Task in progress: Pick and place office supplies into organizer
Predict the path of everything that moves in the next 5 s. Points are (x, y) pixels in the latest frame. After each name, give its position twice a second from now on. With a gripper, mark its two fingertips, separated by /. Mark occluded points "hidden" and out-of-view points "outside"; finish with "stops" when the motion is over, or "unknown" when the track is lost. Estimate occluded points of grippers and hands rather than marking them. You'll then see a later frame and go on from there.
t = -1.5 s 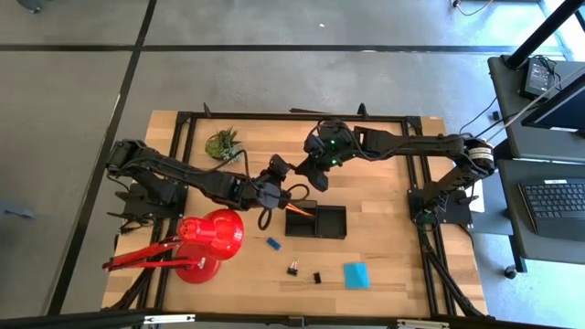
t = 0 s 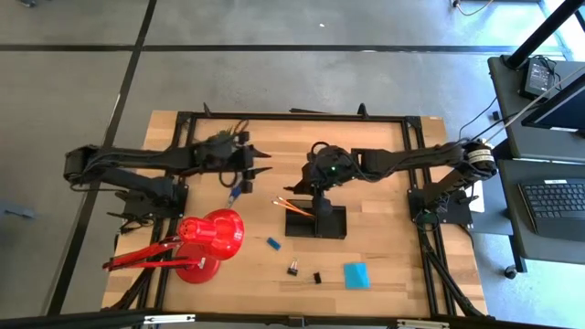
robot's left gripper: (271, 158)/(271, 168) (259, 161)/(260, 170) (259, 161)/(260, 170) (259, 161)/(260, 170) (259, 161)/(260, 170) (259, 161)/(260, 170) (259, 161)/(260, 170) (256, 164)/(258, 173) (245, 169)/(248, 175) (244, 174)/(248, 181) (241, 177)/(246, 183)
robot's right gripper: (294, 192)/(294, 190) (288, 199)/(288, 196) (293, 201)/(293, 198) (286, 206)/(286, 204) (288, 211)/(288, 208) (289, 212)/(288, 207) (291, 212)/(288, 198) (309, 203)/(307, 187) (309, 196)/(308, 180) stops

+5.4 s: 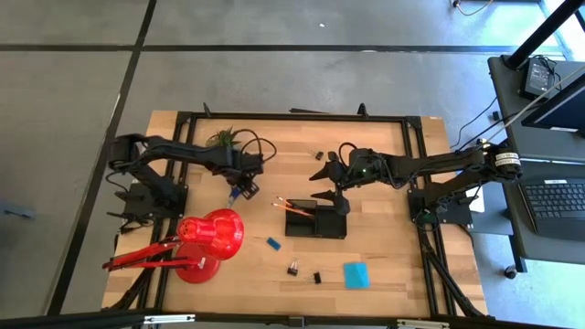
blue-handled scissors: (239, 191) (239, 191) (241, 190) (243, 190) (245, 189) (257, 180) (275, 167) (291, 168) (292, 164) (278, 170) (276, 180)
robot's left gripper: (238, 179)/(243, 184) (239, 180)/(244, 185) (240, 181)/(244, 185) (242, 181)/(245, 185) (258, 178)/(260, 181) (272, 165)/(273, 169) (284, 153)/(285, 157) (298, 161)/(298, 165) (298, 156)/(298, 161) (269, 160)/(269, 166) (272, 170)/(271, 175)

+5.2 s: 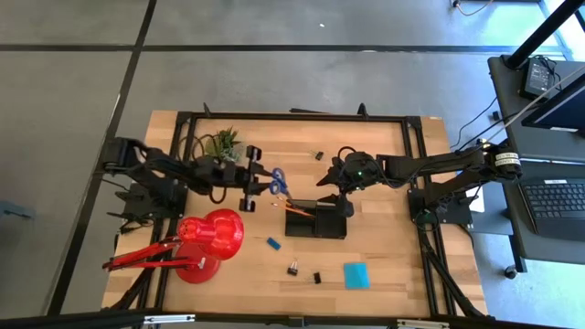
blue-handled scissors: (280, 185) (282, 188) (281, 193) (280, 196) (280, 198) (279, 198) (279, 200) (278, 200) (280, 199) (283, 196) (287, 188)
robot's left gripper: (277, 176)/(276, 182) (279, 181)/(279, 187) (278, 186)/(277, 192) (278, 189)/(276, 195) (277, 191)/(276, 196) (277, 192)/(275, 197) (276, 193)/(275, 198) (278, 189)/(276, 198) (279, 184)/(277, 195) (279, 175)/(278, 187) (276, 168)/(276, 179)
robot's right gripper: (318, 201)/(316, 186) (317, 200)/(316, 185) (308, 201)/(304, 185) (295, 202)/(291, 187) (289, 211)/(281, 196) (285, 213)/(279, 200) (283, 208)/(280, 203) (283, 208)/(281, 204) (282, 207)/(281, 205) (285, 206)/(283, 204) (289, 195)/(288, 193)

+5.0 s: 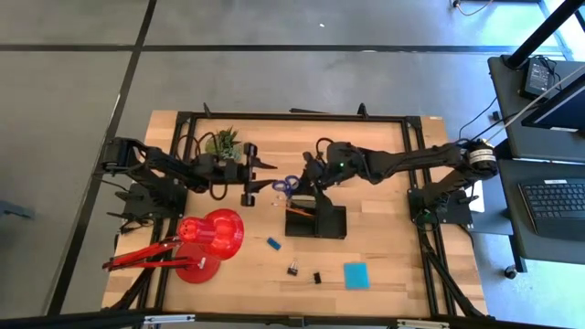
blue-handled scissors: (287, 188) (294, 194) (296, 198) (295, 202) (295, 205) stops
robot's left gripper: (276, 168)/(276, 179) (276, 166)/(276, 177) (276, 167)/(276, 177) (276, 167)/(276, 178) (276, 167)/(276, 178) (276, 167)/(276, 178) (276, 178)/(274, 189) (272, 206)/(267, 216) (270, 221)/(265, 230) (266, 231)/(260, 240) (271, 236)/(265, 244)
robot's right gripper: (289, 195)/(288, 193) (296, 198)/(296, 196) (298, 202)/(298, 200) (298, 207)/(298, 204) (298, 208)/(297, 203) (302, 210)/(299, 199) (318, 204)/(316, 191) (326, 198)/(325, 184) (324, 196)/(322, 183) (323, 195)/(321, 182) (320, 190)/(320, 177)

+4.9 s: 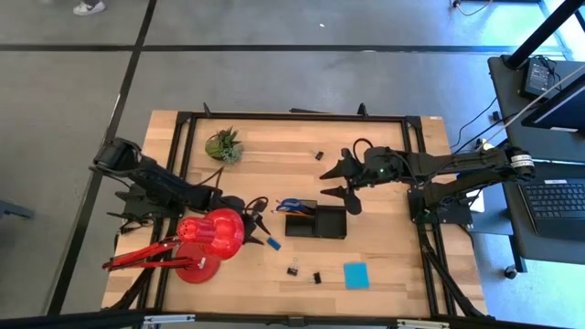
small blue eraser: (273, 243) (273, 243) (273, 243) (274, 244) (274, 244) (274, 244) (274, 244) (274, 245) (274, 245) (278, 240) (282, 233)
robot's left gripper: (270, 235)/(264, 243) (275, 237)/(270, 245) (275, 236)/(270, 244) (276, 235)/(271, 244) (277, 237)/(272, 245) (275, 239)/(271, 247) (274, 239)/(270, 247) (276, 241)/(272, 248) (275, 243)/(272, 247) (277, 241)/(274, 245) (283, 231)/(282, 235)

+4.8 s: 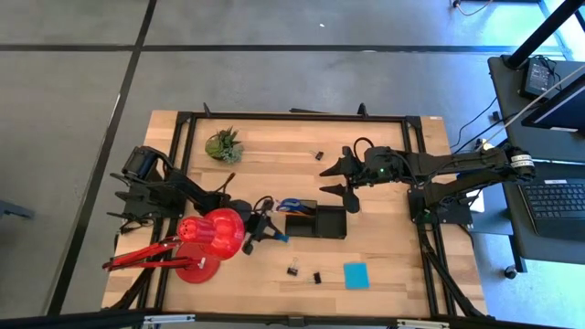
small blue eraser: (281, 237) (285, 228) (290, 225) (293, 224) (293, 224) (292, 225) stops
robot's left gripper: (281, 235)/(279, 239) (285, 225)/(284, 229) (289, 223)/(289, 228) (292, 222)/(292, 226) (292, 221)/(291, 226) (291, 222)/(290, 227) (290, 223)/(289, 228) (290, 221)/(289, 228) (289, 222)/(288, 228) (276, 210)/(275, 217) (262, 186)/(263, 192)

